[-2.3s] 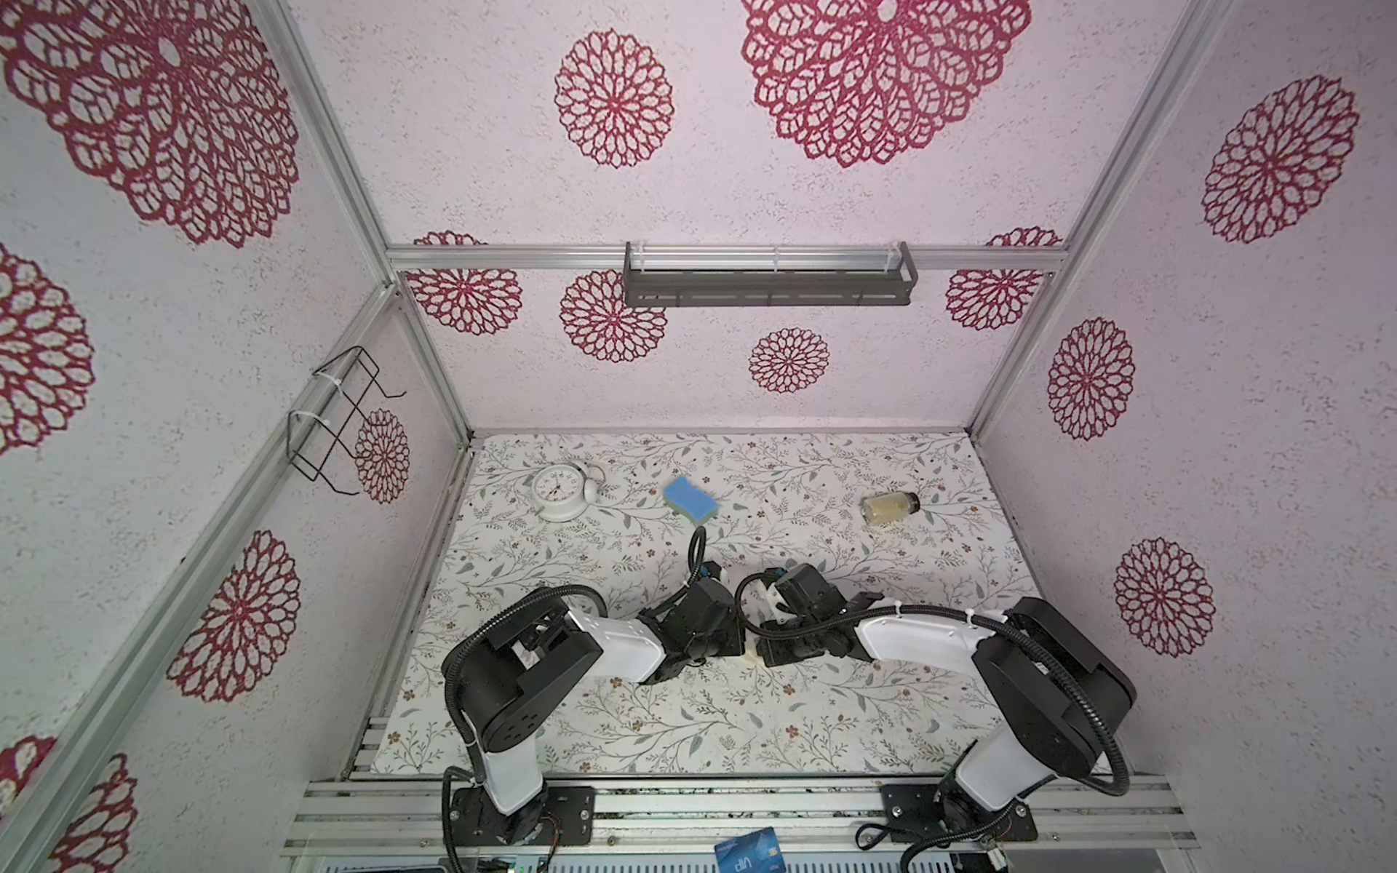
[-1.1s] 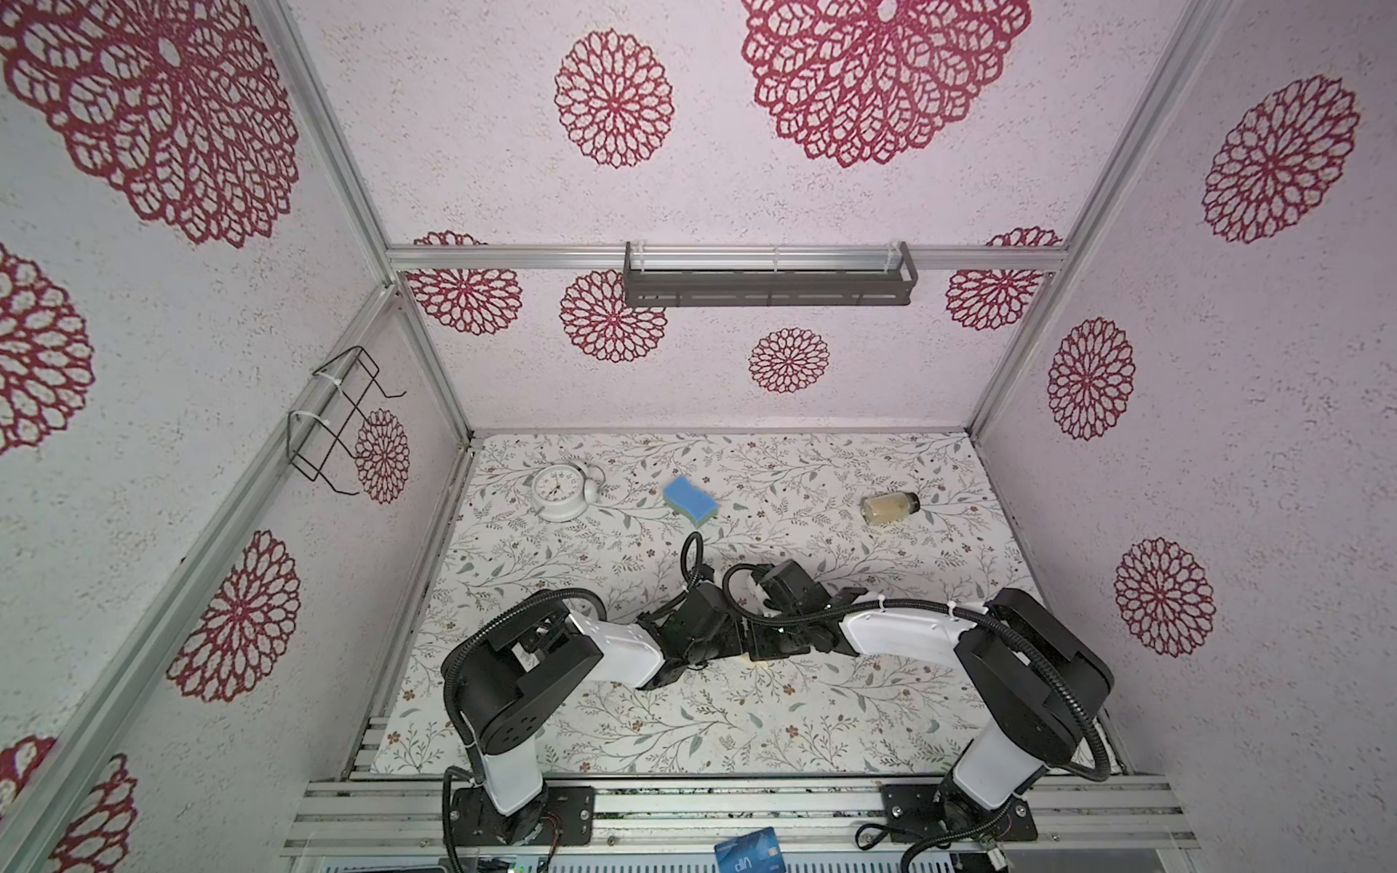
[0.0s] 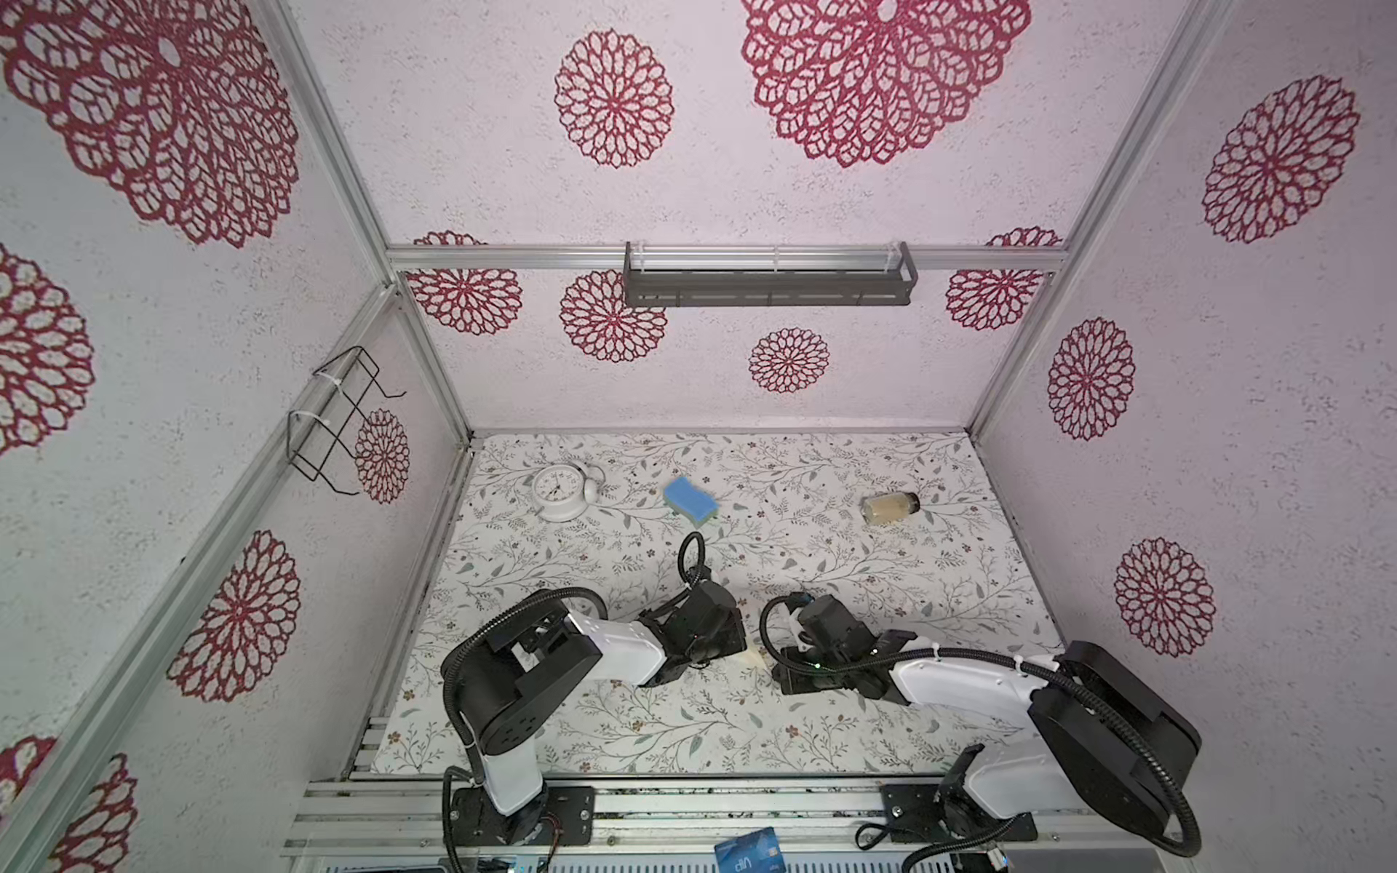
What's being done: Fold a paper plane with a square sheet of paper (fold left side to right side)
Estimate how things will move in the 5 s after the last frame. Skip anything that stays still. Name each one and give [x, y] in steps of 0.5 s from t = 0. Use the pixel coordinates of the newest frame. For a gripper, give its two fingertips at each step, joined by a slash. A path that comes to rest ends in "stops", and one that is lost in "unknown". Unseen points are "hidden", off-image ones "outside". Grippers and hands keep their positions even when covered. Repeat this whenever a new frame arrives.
left gripper: [742, 648]/[744, 639] [744, 658]/[749, 649] [743, 661]/[747, 652] [732, 657]/[736, 648] [735, 660]/[739, 650] [738, 660]/[742, 649] [721, 657]/[725, 645] [690, 646]/[695, 633] [660, 632]/[666, 620] [659, 629]/[665, 617] [678, 634]/[683, 622]
right gripper: [777, 687]/[773, 674] [765, 666]/[759, 655] [759, 666]/[755, 655] stops

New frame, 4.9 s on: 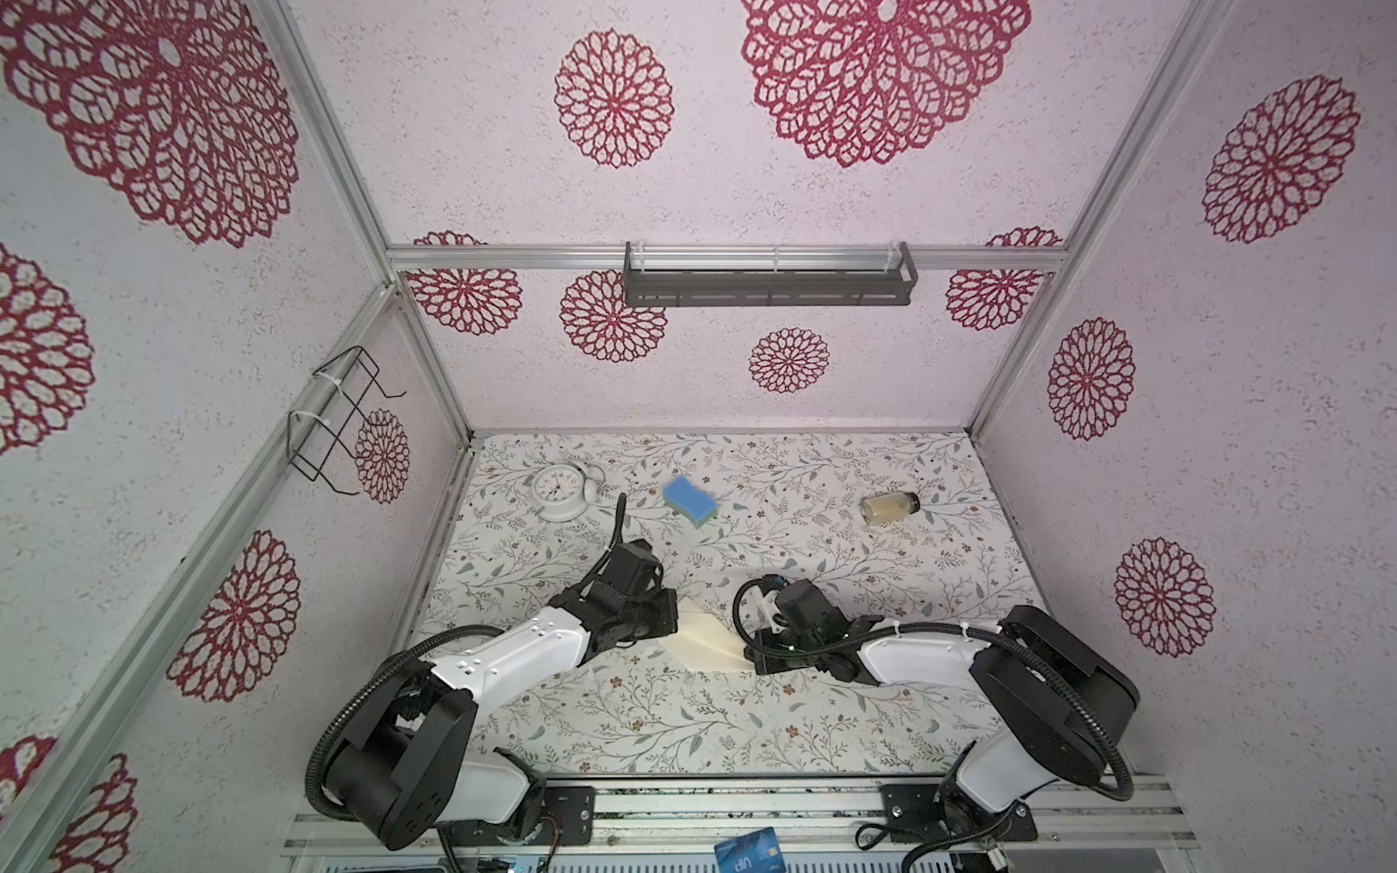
cream folded paper sheet: [703, 639] [706, 642] [709, 642] [723, 646] [725, 646] stops
left gripper: [672, 633]/[677, 620] [698, 641]/[703, 630] [698, 644]/[703, 633] [703, 648]/[707, 639] [707, 648]/[712, 639] [709, 648]/[714, 639] [710, 648]/[714, 639] [712, 648]/[716, 639] [712, 649]/[716, 640] [714, 655]/[718, 646] [715, 661]/[720, 651]
right gripper: [755, 670]/[747, 655] [755, 669]/[749, 654] [755, 666]/[749, 653] [757, 650]/[749, 637] [731, 655]/[725, 642] [729, 655]/[723, 642] [756, 660]/[749, 648] [779, 657]/[771, 646] [793, 657]/[786, 648] [783, 657]/[777, 648] [774, 657]/[768, 648]

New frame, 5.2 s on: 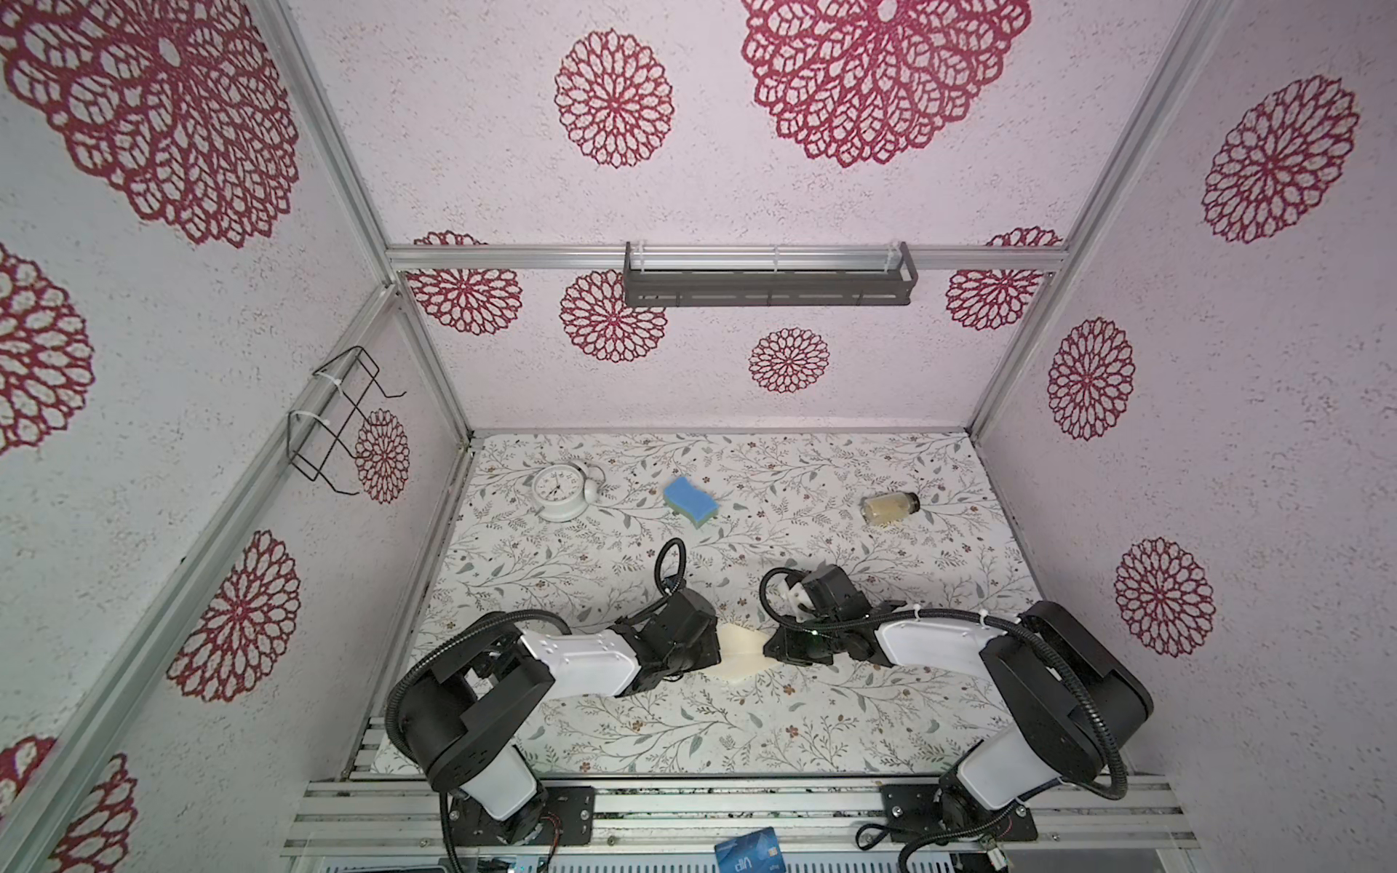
cream folded paper sheet: [736, 650] [729, 650] [721, 644] [722, 640] [738, 643] [748, 645] [746, 644] [745, 642] [750, 637] [772, 630] [833, 623]
left gripper: [716, 663]/[720, 653] [683, 672]/[688, 661] [675, 660]/[679, 649] [678, 645]/[682, 635] [703, 626]/[707, 616] [713, 621]/[718, 607] [691, 633]/[695, 613] [668, 646]/[672, 619] [668, 645]/[671, 615] [674, 633]/[674, 603] [676, 601]/[672, 573]
right gripper: [771, 657]/[764, 648] [771, 657]/[764, 648] [777, 638]/[771, 628] [782, 644]/[776, 633] [792, 667]/[784, 654] [799, 657]/[789, 643] [784, 647]/[776, 634] [769, 637]/[762, 626] [769, 629]/[763, 619] [781, 622]/[774, 612] [809, 625]/[801, 610]

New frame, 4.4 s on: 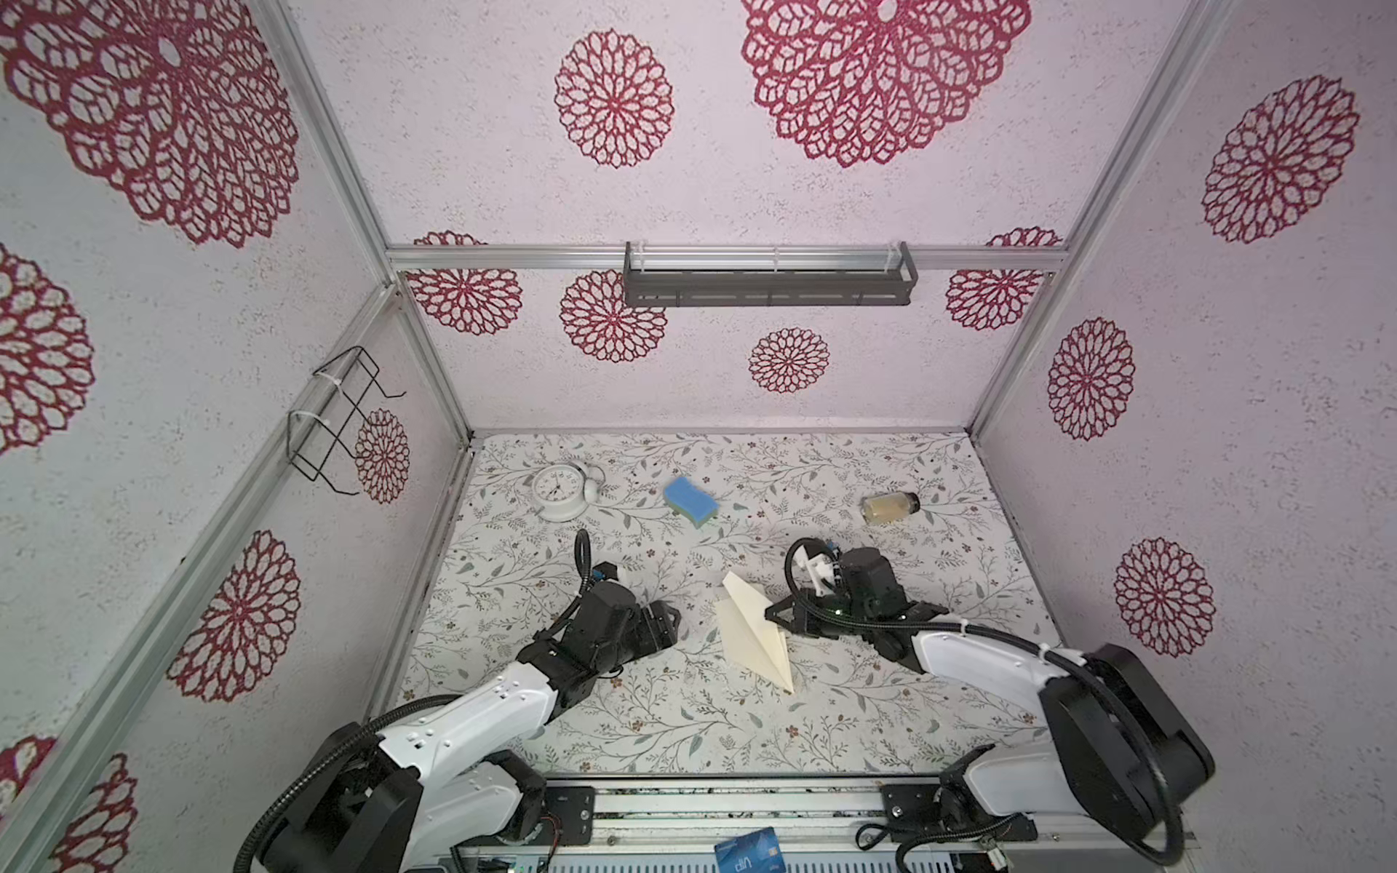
cream folded paper sheet: [755, 633] [838, 620] [811, 638] [798, 640] [790, 633] [771, 633] [763, 626] stops
left gripper: [672, 642]/[674, 611] [679, 600]/[674, 572] [665, 605]/[663, 578] [671, 611]/[671, 585] [694, 614]/[697, 591] [719, 610]/[724, 591] [747, 611]/[754, 595] [753, 604]/[760, 590] [748, 605]/[754, 594] stops
right gripper: [773, 622]/[766, 613] [812, 624]/[803, 609] [799, 629]/[790, 613] [803, 651]/[795, 637] [808, 677]/[801, 664] [783, 678]/[775, 665] [773, 659]/[765, 645] [798, 635]/[788, 621] [802, 620]/[791, 608] [797, 622]/[786, 611] [796, 634]/[785, 622]

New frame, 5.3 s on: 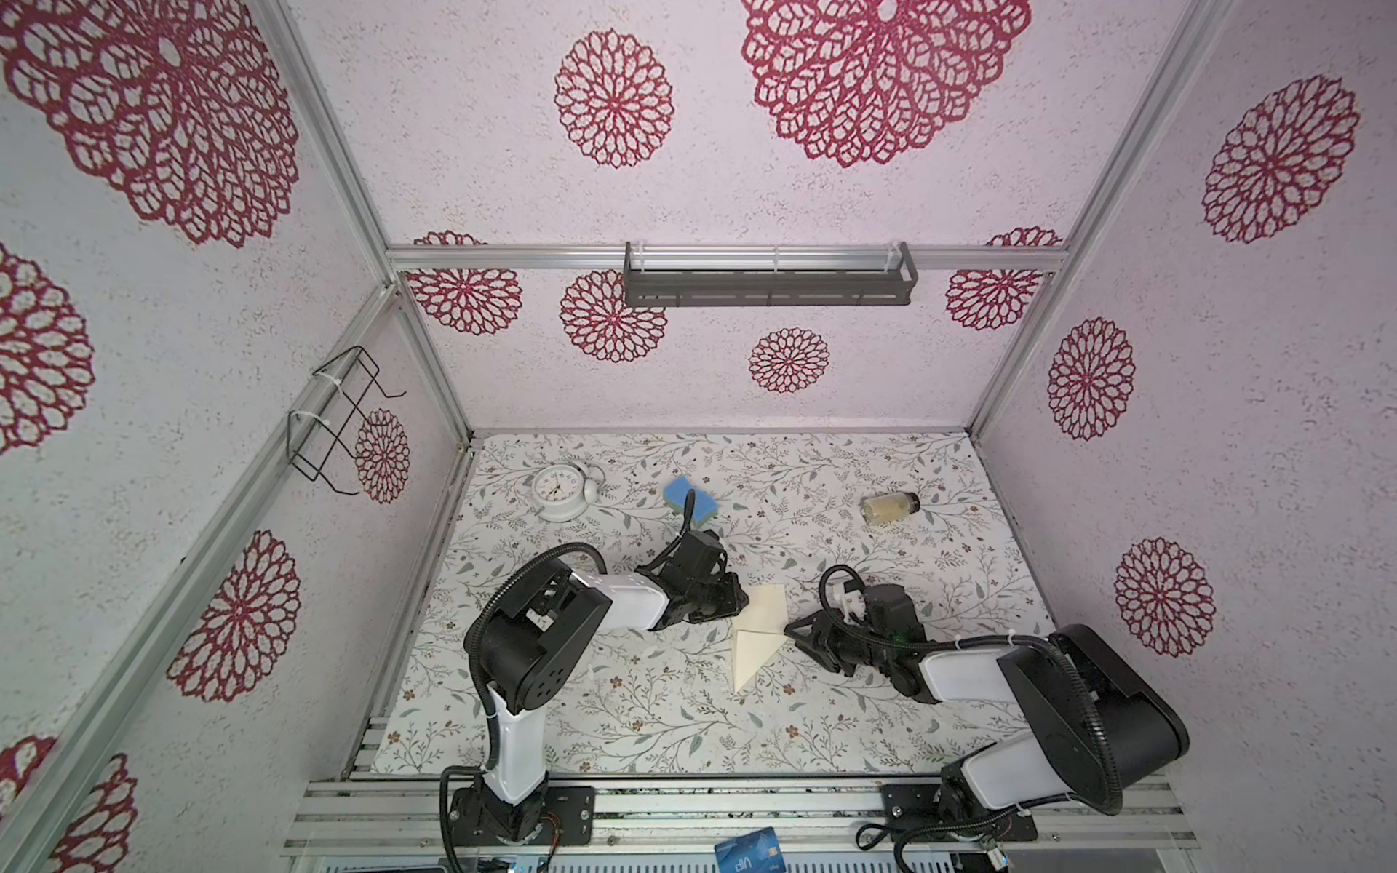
left gripper: [742, 609]/[749, 598] [731, 600]/[740, 589] [727, 613]/[736, 591] [738, 683]/[744, 659] [771, 698]/[777, 683] [781, 699]/[788, 686] [764, 700]/[771, 684] [742, 698]/[748, 668] [733, 691]/[748, 663] stops
right gripper: [794, 642]/[784, 629] [790, 642]/[781, 633] [777, 626]/[768, 618] [775, 629]/[766, 620] [779, 630]/[770, 620] [779, 631]/[771, 620] [788, 622]/[778, 608] [802, 634]/[791, 618] [787, 649]/[777, 637] [772, 648]/[763, 638] [760, 644]/[751, 636]

